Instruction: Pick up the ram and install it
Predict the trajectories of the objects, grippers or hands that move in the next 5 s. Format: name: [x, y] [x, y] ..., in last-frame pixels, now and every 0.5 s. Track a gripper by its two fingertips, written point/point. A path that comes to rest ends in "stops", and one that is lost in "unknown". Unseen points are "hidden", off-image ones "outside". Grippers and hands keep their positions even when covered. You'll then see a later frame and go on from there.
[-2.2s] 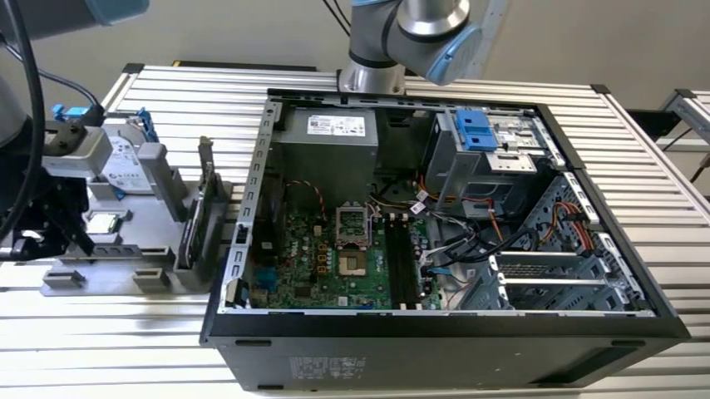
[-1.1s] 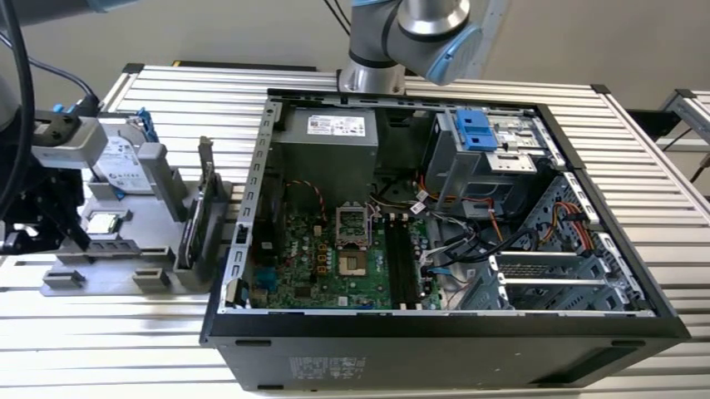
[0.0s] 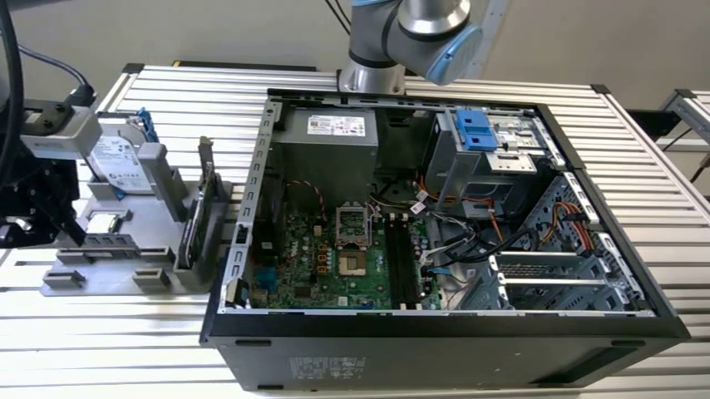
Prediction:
RAM stick: [74, 241] [72, 238] [71, 237] [69, 235] [68, 233] [66, 231] [64, 228] [62, 226] [59, 223] [57, 221] [54, 218]
gripper: [74, 243]/[74, 243] [72, 241]/[72, 241] [70, 239]/[70, 239] [68, 237]/[68, 237] [66, 235]/[66, 235] [64, 232]/[64, 232] [62, 230]/[62, 230] [59, 227]/[59, 227] [57, 225]/[57, 225] [55, 222]/[55, 222] [52, 220]/[52, 220]

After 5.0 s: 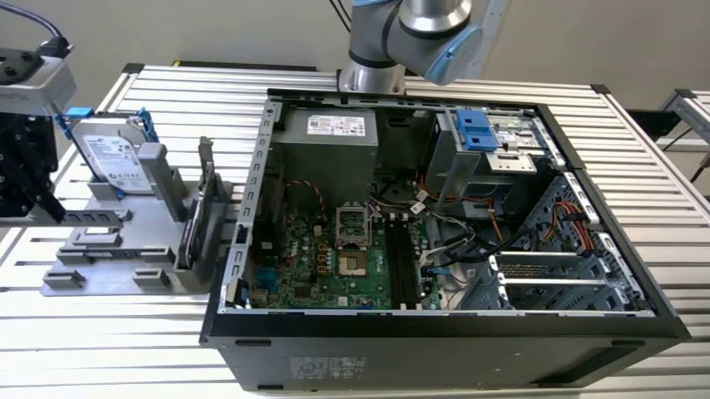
RAM stick: [54, 218] [52, 216] [49, 213] [47, 210] [44, 207] [42, 204] [38, 201] [36, 197] [32, 195] [28, 191] [24, 188]
gripper: [52, 220]/[52, 220] [50, 217]/[50, 217] [48, 214]/[48, 214] [45, 212]/[45, 212] [43, 209]/[43, 209] [40, 206]/[40, 206] [37, 202]/[37, 202] [34, 199]/[34, 199] [31, 196]/[31, 196] [28, 192]/[28, 192] [25, 189]/[25, 189]

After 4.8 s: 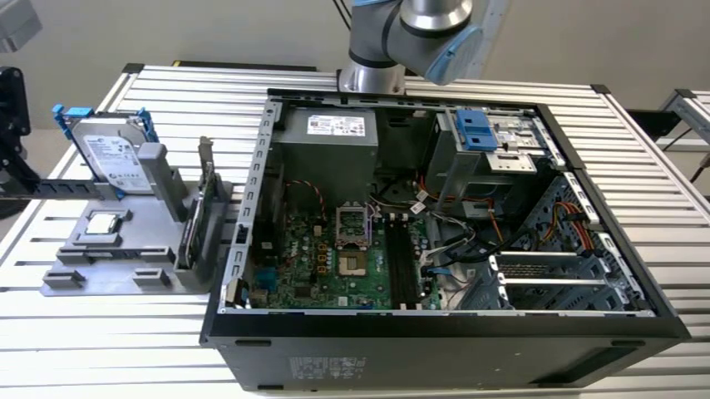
RAM stick: [25, 190] [23, 186] [20, 183] [17, 180] [14, 178] [12, 176] [13, 176] [16, 176] [22, 176] [29, 176] [39, 176]
gripper: [26, 190]/[26, 190] [23, 187]/[23, 187] [20, 184]/[20, 184] [18, 182]/[18, 182] [15, 179]/[15, 179] [14, 177]/[14, 177] [13, 177]/[13, 177] [17, 177]/[17, 177] [24, 177]/[24, 177] [32, 177]/[32, 177] [41, 177]/[41, 177]

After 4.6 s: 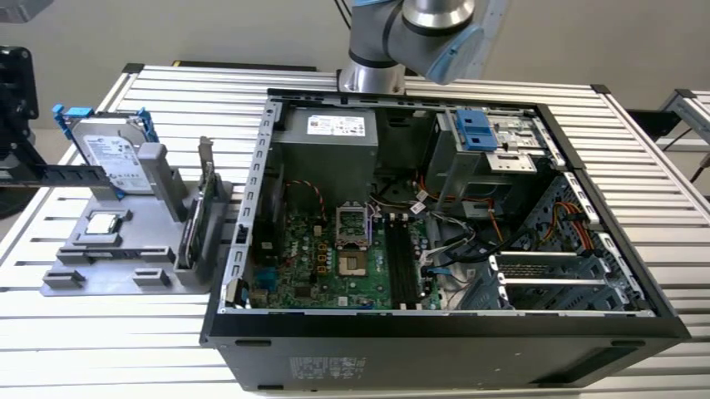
RAM stick: [31, 176] [41, 176] [52, 176] [63, 176] [74, 176] [83, 176] [95, 176] [105, 177] [116, 177] [128, 177] [141, 177]
gripper: [34, 177]/[34, 177] [43, 177]/[43, 177] [53, 177]/[53, 177] [63, 177]/[63, 177] [74, 177]/[74, 177] [84, 177]/[84, 177] [95, 177]/[95, 177] [107, 177]/[107, 177] [119, 177]/[119, 177] [131, 178]/[131, 178] [143, 178]/[143, 178]

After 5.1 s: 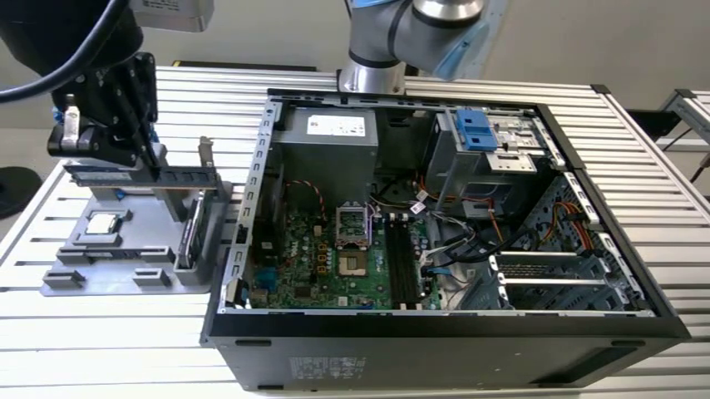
RAM stick: [143, 177] [157, 177] [170, 177] [181, 177] [195, 177] [206, 177] [217, 177] [227, 177] [238, 178] [248, 178] [259, 178]
gripper: [145, 178]/[145, 178] [160, 178]/[160, 178] [173, 178]/[173, 178] [186, 178]/[186, 178] [199, 178]/[199, 178] [210, 178]/[210, 178] [221, 178]/[221, 178] [232, 178]/[232, 178] [242, 178]/[242, 178] [252, 178]/[252, 178] [262, 178]/[262, 178]

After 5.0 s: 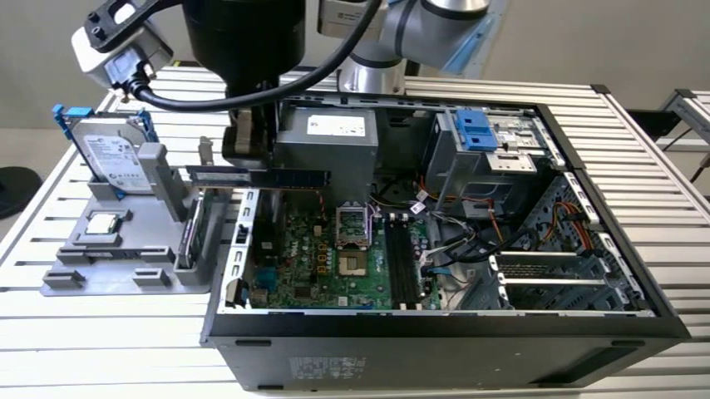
RAM stick: [259, 178] [269, 178] [279, 178] [288, 178] [298, 178] [306, 178] [315, 178] [323, 178] [332, 178] [341, 178] [350, 178]
gripper: [262, 178]/[262, 178] [272, 179]/[272, 179] [282, 179]/[282, 179] [292, 179]/[292, 179] [301, 179]/[301, 179] [310, 179]/[310, 179] [318, 179]/[318, 179] [327, 179]/[327, 179] [336, 179]/[336, 179] [344, 179]/[344, 179] [353, 179]/[353, 179]

